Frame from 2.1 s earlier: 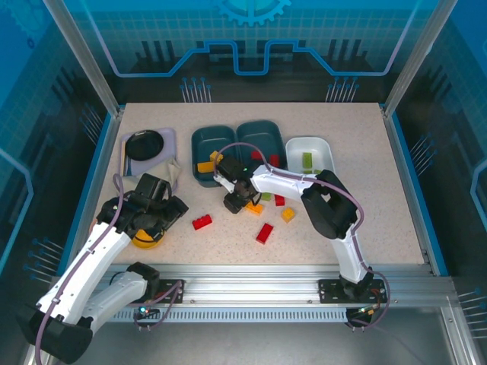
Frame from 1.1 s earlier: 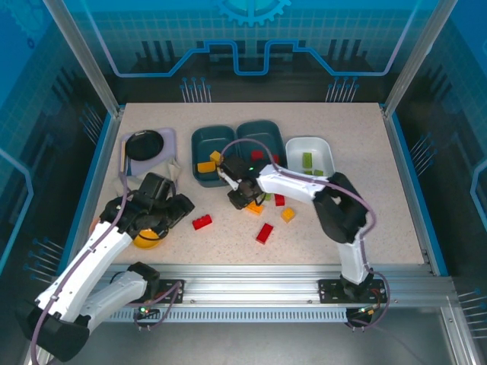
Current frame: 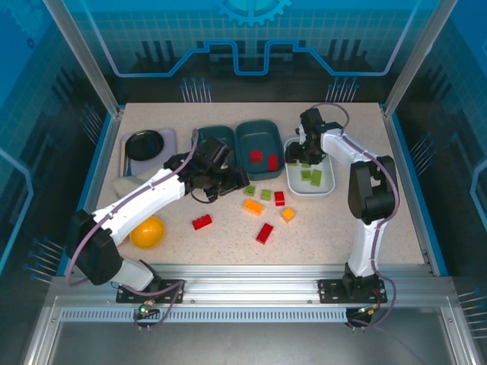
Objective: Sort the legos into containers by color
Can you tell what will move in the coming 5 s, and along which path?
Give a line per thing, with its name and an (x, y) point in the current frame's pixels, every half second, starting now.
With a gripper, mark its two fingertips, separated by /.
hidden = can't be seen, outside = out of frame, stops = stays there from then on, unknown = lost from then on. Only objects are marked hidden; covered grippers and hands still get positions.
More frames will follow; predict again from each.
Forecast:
long orange lego: (253, 206) (253, 206) (253, 206) (254, 207) (255, 208) (246, 192) (227, 142) (227, 146) (227, 150) stops
robot's left gripper: (225, 193)/(244, 185) (203, 204)/(224, 196) (228, 215)/(246, 205) (248, 214)/(263, 201) (251, 214)/(259, 206) (242, 197)/(249, 191) (224, 144)/(230, 139) (221, 154)/(232, 147) (209, 149)/(226, 137) (194, 213)/(213, 201) (186, 214)/(205, 201)
robot's right gripper: (290, 161)/(304, 162) (270, 168)/(286, 163) (279, 218)/(295, 208) (291, 223)/(307, 213) (289, 223)/(306, 213) (283, 214)/(300, 204) (266, 177)/(284, 172) (264, 174)/(282, 171) (256, 193)/(273, 184) (242, 190)/(260, 186) (244, 191)/(260, 191)

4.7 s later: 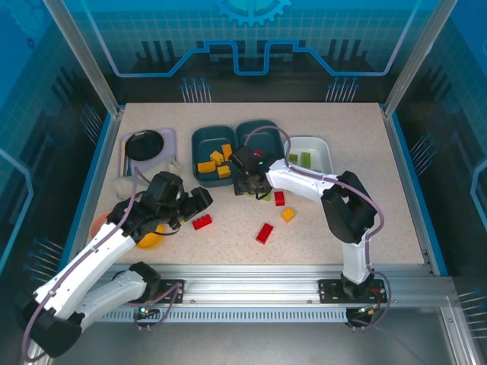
small green lego: (250, 190) hidden hidden hidden hidden hidden hidden (295, 181) (295, 181) hidden (295, 181)
long red lego: (202, 222) (202, 222) (202, 222) (202, 222) (202, 222) (202, 222) (202, 222) (202, 222) (202, 222) (221, 188) (246, 158)
robot's left gripper: (189, 214)/(209, 200) (186, 214)/(206, 201) (186, 214)/(206, 201) (195, 211)/(214, 199) (230, 189)/(250, 181) (230, 191)/(251, 183) (204, 202)/(227, 193) (187, 219)/(210, 218) (197, 221)/(207, 223) (212, 199)/(218, 199) (248, 147)/(253, 146)
robot's right gripper: (241, 189)/(258, 187) (245, 192)/(259, 192) (246, 190)/(255, 191) (253, 192)/(261, 192) (299, 170)/(306, 172) (294, 165)/(301, 167) (284, 157)/(299, 157) (250, 221)/(264, 210) (253, 219)/(267, 209) (260, 203)/(276, 195) (281, 154)/(299, 155)

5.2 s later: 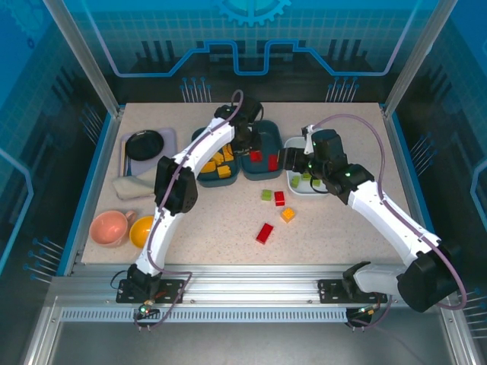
long red lego: (254, 153) (255, 165) hidden hidden hidden (256, 169) (256, 169) (256, 169) (255, 169) hidden hidden
small orange lego: (288, 214) (288, 214) (288, 214) (288, 214) (288, 214) (275, 196) (242, 162) (215, 148) (207, 146) stops
robot's left gripper: (250, 153)/(255, 151) (249, 161)/(261, 157) (260, 173)/(279, 169) (273, 210)/(297, 207) (283, 219)/(296, 216) (282, 212)/(290, 210) (220, 154)/(227, 150) (207, 148)/(213, 144) (204, 147)/(219, 137) (211, 182)/(230, 173) (202, 203)/(221, 193)
robot's right gripper: (283, 154)/(300, 155) (286, 162)/(303, 164) (297, 180)/(315, 181) (310, 205)/(328, 206) (311, 210)/(329, 212) (308, 210)/(325, 211) (266, 189)/(282, 185) (245, 159)/(261, 160) (253, 168)/(269, 168) (252, 198)/(266, 197) (255, 202)/(271, 203)

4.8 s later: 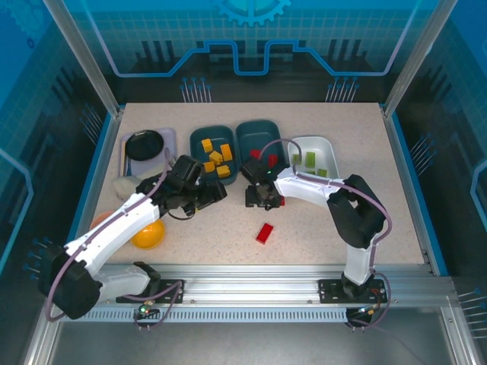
long red lego: (264, 233) (264, 233) (264, 233) (264, 233) (264, 233) (264, 233) (264, 233) (263, 234) (258, 207) (251, 165) (252, 139)
robot's left gripper: (203, 205)/(222, 195) (202, 202)/(221, 192) (204, 201)/(222, 191) (227, 190)/(246, 183) (252, 181)/(271, 175) (253, 187)/(271, 182) (259, 227)/(278, 234) (253, 233)/(268, 240) (255, 232)/(263, 235) (243, 161)/(251, 160) (249, 139)/(256, 138)
robot's right gripper: (253, 202)/(269, 203) (259, 198)/(273, 199) (261, 195)/(269, 195) (285, 165)/(294, 165) (299, 166)/(306, 167) (299, 161)/(313, 162) (293, 204)/(310, 202) (308, 221)/(325, 221) (307, 221)/(323, 221) (294, 195)/(311, 196) (278, 173)/(294, 176)

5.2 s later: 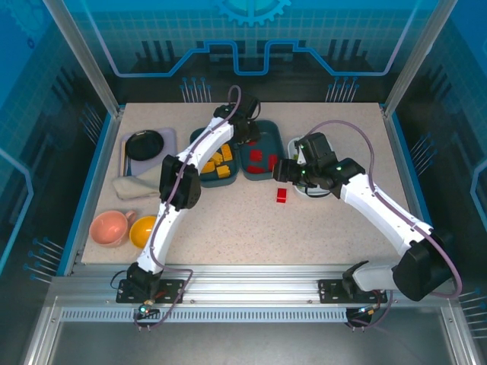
small red lego: (282, 195) (282, 195) hidden hidden (282, 195) (280, 196) hidden hidden (266, 147) stops
robot's left gripper: (247, 141)/(254, 139) (246, 146)/(258, 142) (241, 130)/(258, 122) (211, 194)/(231, 183) (202, 208)/(222, 195) (203, 207)/(222, 195) (213, 183)/(233, 170) (223, 163)/(243, 150) (222, 163)/(242, 150) (205, 171)/(228, 159) (155, 189)/(184, 184)
robot's right gripper: (277, 173)/(293, 176) (275, 176)/(291, 179) (266, 197)/(284, 197) (269, 199)/(286, 199) (274, 196)/(288, 196) (276, 197)/(283, 196) (261, 168)/(269, 168) (264, 144)/(271, 144) (258, 145)/(270, 145) (260, 135)/(288, 133) (325, 191)/(354, 193)

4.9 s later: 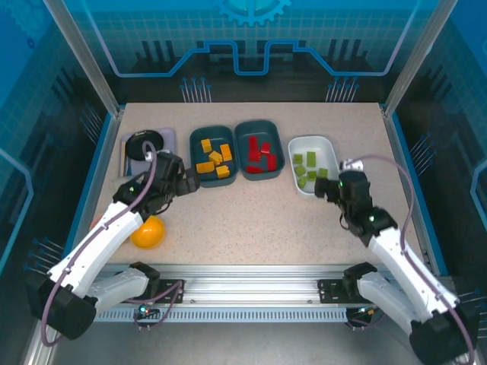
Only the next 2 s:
small green lego: (298, 159) (295, 151) (292, 144) stops
small green lego: (302, 182) (300, 173) (299, 166) stops
small green lego: (300, 170) (298, 162) (296, 156) stops
white container: (314, 166) (311, 156) (308, 148) stops
long green lego: (310, 160) (308, 151) (305, 144) stops
small green lego: (311, 176) (309, 168) (307, 161) stops
long green lego: (322, 176) (319, 168) (317, 160) stops
robot's left gripper: (162, 184)/(191, 177) (147, 196)/(174, 192) (154, 169)/(179, 166) (154, 175)/(179, 172) (156, 173)/(181, 171)
robot's right gripper: (323, 179)/(352, 182) (327, 194)/(355, 195) (320, 170)/(345, 169) (316, 171)/(341, 168) (315, 171)/(341, 167)

